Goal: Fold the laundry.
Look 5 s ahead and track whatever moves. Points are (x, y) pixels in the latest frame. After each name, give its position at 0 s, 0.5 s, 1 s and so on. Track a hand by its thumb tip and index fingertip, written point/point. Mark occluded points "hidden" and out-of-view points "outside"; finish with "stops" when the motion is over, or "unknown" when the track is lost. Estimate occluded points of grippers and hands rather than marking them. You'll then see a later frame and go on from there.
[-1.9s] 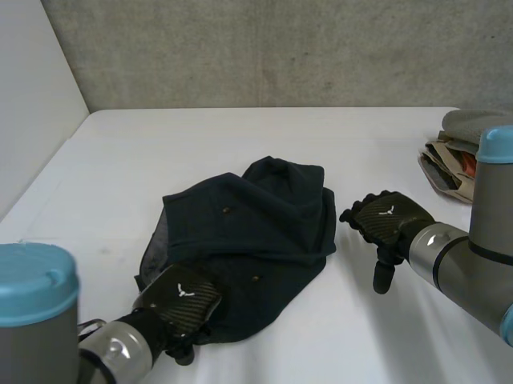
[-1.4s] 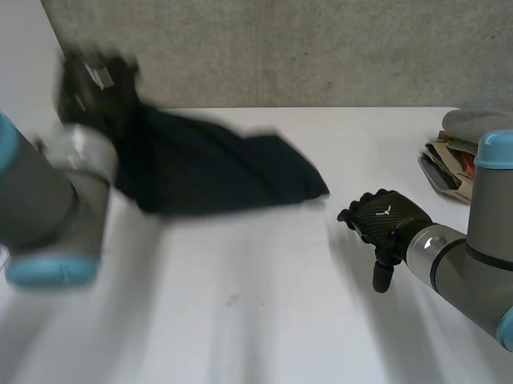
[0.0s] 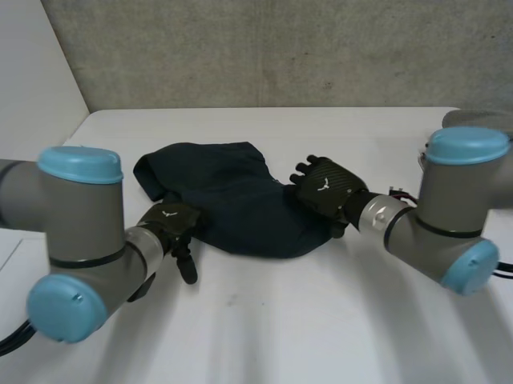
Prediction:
dark navy shorts: (234, 199) (244, 196) (234, 200) (236, 230) (236, 219) (240, 197) (248, 184) (256, 171) (257, 178) (257, 190) (261, 199)
left robot hand: (191, 280)/(202, 224) (220, 226)/(228, 208) (207, 131)/(215, 116) (196, 183)/(208, 148) (158, 247)/(170, 226) (138, 167)/(150, 153) (156, 185)/(167, 168) (174, 203)/(184, 183) (177, 227)/(189, 206) (176, 252)/(190, 231) (174, 259)/(188, 238)
right robot hand: (336, 234)/(291, 194) (337, 228)/(316, 202) (347, 232)/(330, 202) (337, 248)/(318, 223) (341, 242)/(322, 218) (357, 206)/(340, 182) (346, 202)/(329, 178) (336, 198)/(319, 174) (341, 214)/(323, 188) (350, 234)/(330, 205) (363, 242)/(343, 212)

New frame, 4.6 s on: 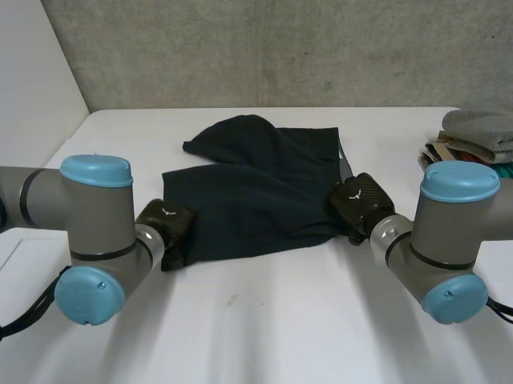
dark navy shorts: (256, 193) (265, 209) (281, 254) (272, 136) (265, 56) (259, 186) (274, 270) (271, 269) (268, 268) (268, 268) (263, 267)
left robot hand: (176, 257)/(190, 236) (173, 265)/(187, 244) (169, 296)/(185, 275) (141, 66)/(151, 56) (124, 50)/(133, 29) (157, 250)/(174, 224) (130, 381)/(192, 315) (162, 298)/(204, 254) (194, 216)/(216, 193) (188, 206)/(200, 188) (163, 236)/(190, 200)
right robot hand: (352, 238)/(332, 209) (368, 252)/(347, 223) (393, 305)/(369, 275) (377, 112)/(361, 83) (361, 42)/(345, 14) (342, 238)/(320, 211) (398, 326)/(364, 298) (394, 323)/(361, 294) (390, 321)/(359, 291) (388, 322)/(358, 291) (373, 294)/(343, 264)

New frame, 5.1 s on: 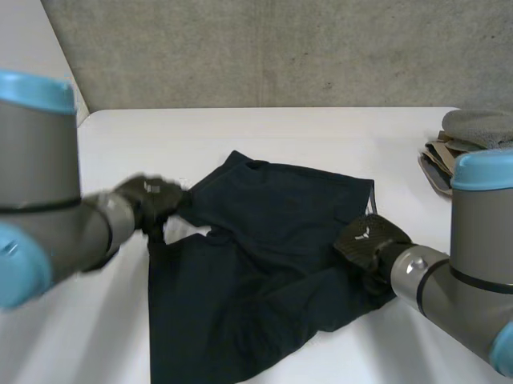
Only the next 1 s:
dark navy shorts: (261, 266) (271, 276) (281, 286)
left robot hand: (157, 243)/(189, 202) (163, 302)/(190, 271) (170, 360)/(190, 340)
right robot hand: (369, 286)/(340, 258) (395, 316)/(362, 286) (421, 346)/(383, 314)

